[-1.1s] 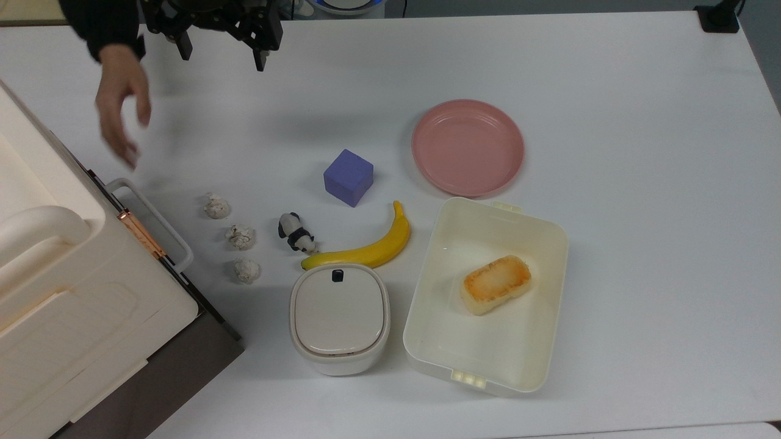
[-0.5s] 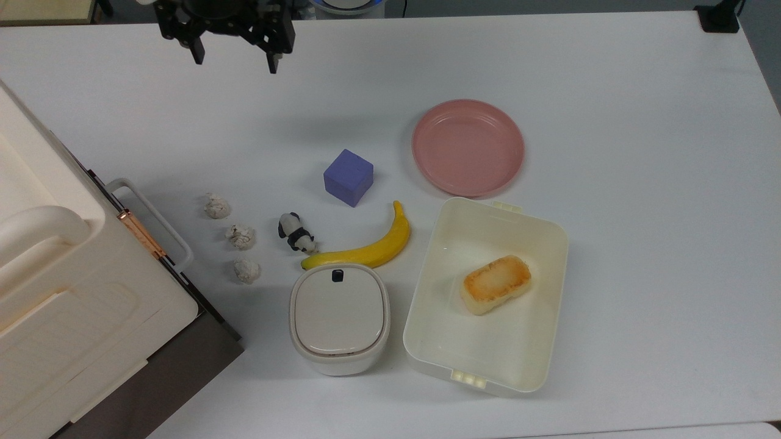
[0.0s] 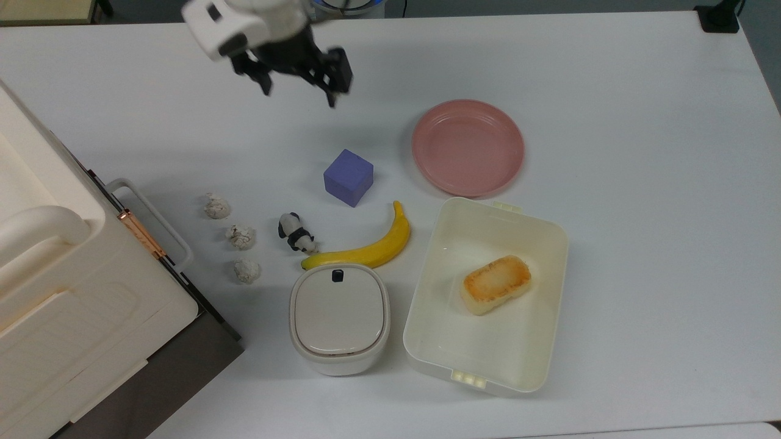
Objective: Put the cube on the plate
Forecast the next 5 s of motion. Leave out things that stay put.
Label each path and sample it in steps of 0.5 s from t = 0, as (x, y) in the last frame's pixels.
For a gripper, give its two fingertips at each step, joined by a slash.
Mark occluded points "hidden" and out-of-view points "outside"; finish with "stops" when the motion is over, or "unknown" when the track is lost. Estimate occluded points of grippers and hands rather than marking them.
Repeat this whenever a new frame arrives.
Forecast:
purple cube: (349, 178) (351, 180) (353, 182) (354, 182) (350, 179) (343, 183) (337, 199) (341, 217) (333, 205) (366, 177) (454, 150)
black two-finger gripper: (267, 95)/(332, 106) (312, 146)/(366, 166) (335, 178)/(380, 196) (339, 179)/(374, 193) (341, 171)/(374, 183) (332, 173)/(363, 183) (325, 186)/(353, 192) (330, 196)/(351, 199) (324, 180)/(341, 181) (354, 153)/(375, 156) (439, 131)/(466, 139)

